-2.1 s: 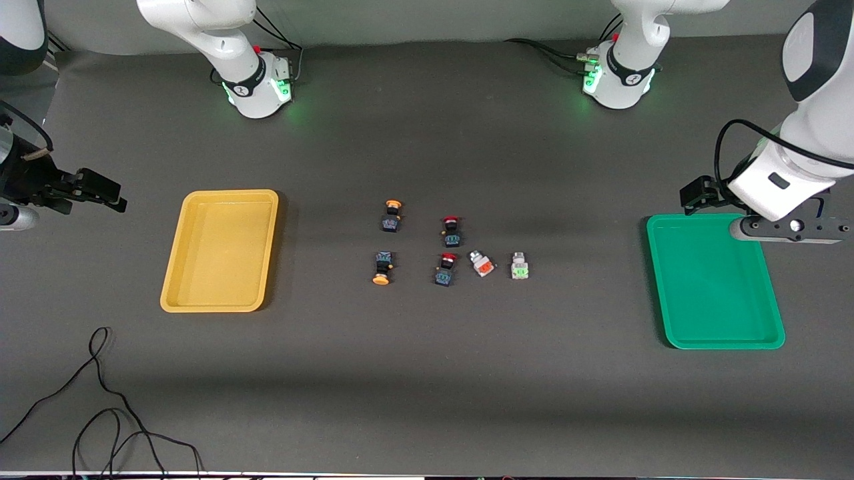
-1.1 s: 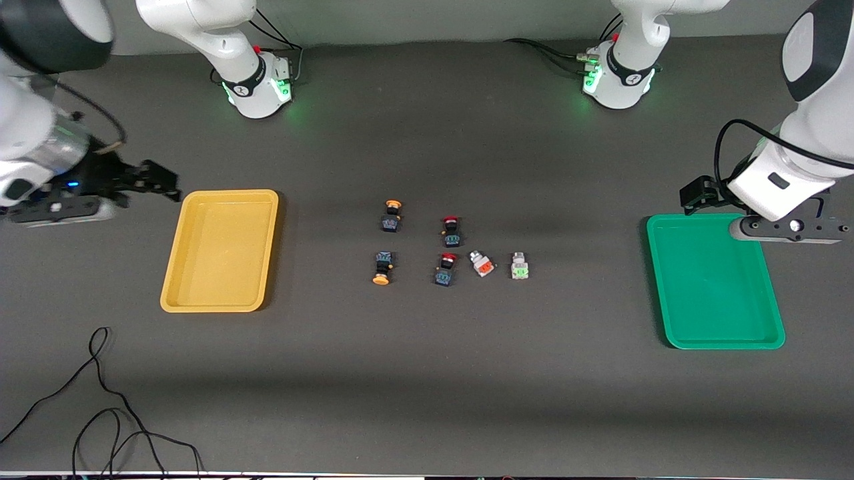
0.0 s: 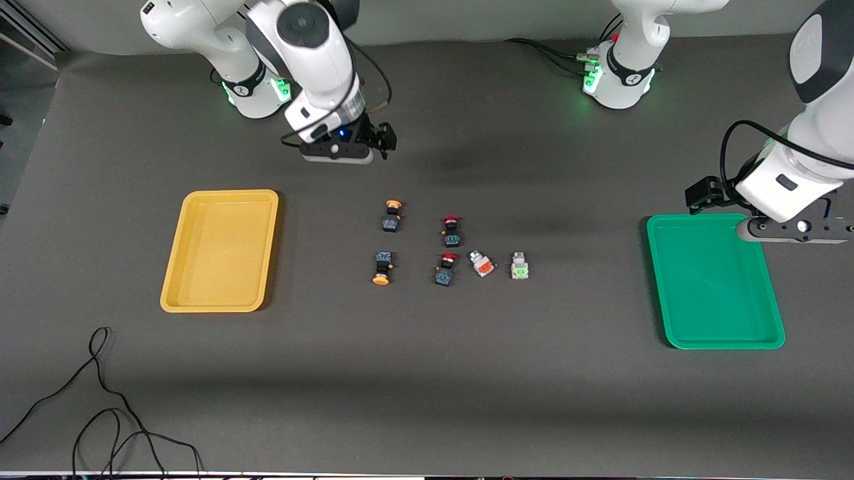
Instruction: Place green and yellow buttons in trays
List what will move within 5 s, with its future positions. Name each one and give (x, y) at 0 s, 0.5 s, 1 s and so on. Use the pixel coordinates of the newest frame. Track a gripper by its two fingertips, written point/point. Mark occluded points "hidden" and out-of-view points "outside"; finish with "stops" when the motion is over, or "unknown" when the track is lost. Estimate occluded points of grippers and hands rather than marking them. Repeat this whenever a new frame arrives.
black button with yellow cap: (392, 215) (392, 215) (392, 215) (392, 215) (392, 215) (387, 212) (321, 203) (181, 235) (166, 245) (185, 254) (197, 260)
white and green button: (519, 265) (519, 265) (519, 265) (519, 265) hidden hidden hidden hidden (625, 233) (744, 238) (794, 256)
robot's left gripper: (694, 210)/(750, 211) (647, 199)/(702, 198) (574, 230)/(620, 225) (536, 255)/(577, 250) (516, 264)/(553, 259) (506, 274)/(541, 270) (514, 275)/(533, 272) (539, 270)/(556, 267) (619, 247)/(641, 243) (752, 249)/(775, 249) (789, 272)/(809, 275)
robot's right gripper: (343, 155)/(383, 157) (360, 198)/(395, 201) (368, 215)/(400, 218) (372, 219)/(398, 222) (380, 224)/(394, 225) (373, 224)/(387, 226) (310, 214)/(328, 216) (157, 246)/(176, 245) (158, 254)/(173, 253) (186, 260)/(200, 259) (174, 269)/(207, 264)

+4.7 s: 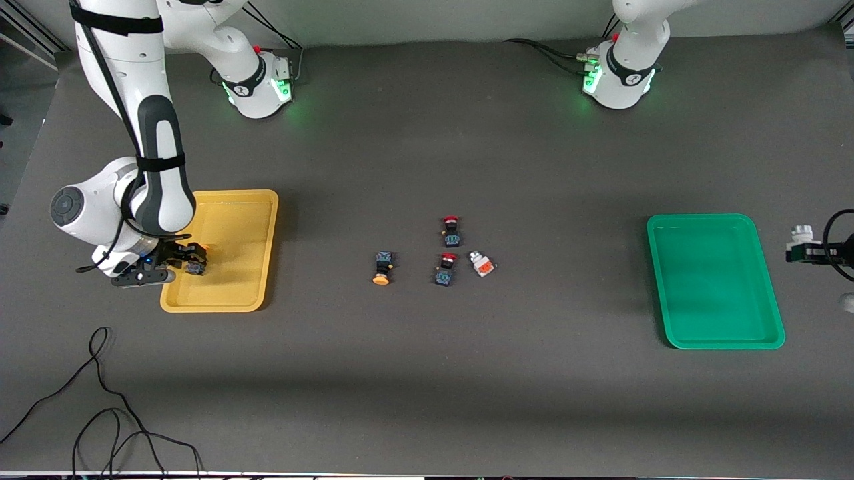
black button with yellow cap: (383, 268) (383, 268) (383, 268) (383, 268) (383, 268) (383, 268) (383, 268) (383, 268) (378, 263) (322, 255) (233, 250)
white and green button: (802, 240) (777, 266) (737, 278) stops
robot's left gripper: (789, 256)/(811, 258) (765, 281)/(783, 283) (729, 287)/(745, 290) (732, 280)/(770, 288) (762, 247)/(809, 254) (739, 218)/(793, 220) (638, 230)/(688, 223) (539, 263)/(580, 251) (494, 276)/(525, 255) (472, 280)/(497, 255) (469, 278)/(492, 256)
robot's right gripper: (181, 264)/(202, 262) (148, 273)/(184, 266) (173, 268)/(217, 263) (324, 239)/(366, 239) (361, 255)/(399, 260) (361, 266)/(394, 273) (366, 269)/(395, 275) (373, 274)/(385, 277) (371, 263)/(383, 265) (316, 256)/(330, 257) (218, 254)/(232, 253)

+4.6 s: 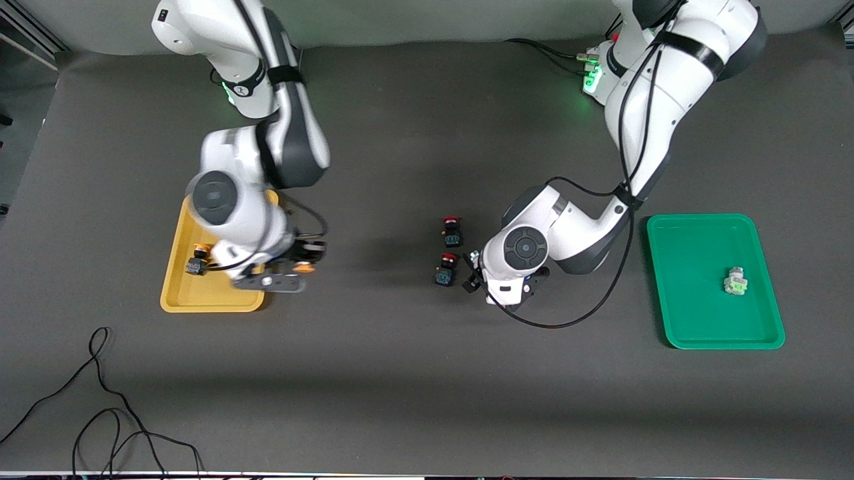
black button with yellow cap: (306, 256) (217, 248) (225, 250) (234, 252) stops
white and orange button: (482, 263) hidden hidden hidden (596, 243) (711, 244) (727, 269) (726, 283) (706, 286) (691, 288) (691, 288)
robot's left gripper: (472, 281)/(496, 256) (470, 276)/(489, 258) (476, 279)/(486, 268) (501, 266)/(513, 253) (588, 251)/(606, 241) (721, 246)/(743, 242) (742, 271)/(761, 271) (697, 288)/(713, 289) (692, 284)/(720, 286) (742, 242)/(794, 245) (773, 210)/(837, 213)
robot's right gripper: (296, 259)/(310, 260) (211, 254)/(224, 253) (226, 255)/(238, 253) (223, 259)/(244, 256) (195, 254)/(232, 249) (172, 234)/(218, 226) (150, 220)/(200, 215) (128, 215)/(177, 212) (98, 203)/(147, 199) (71, 198)/(119, 197) (65, 201)/(115, 200)

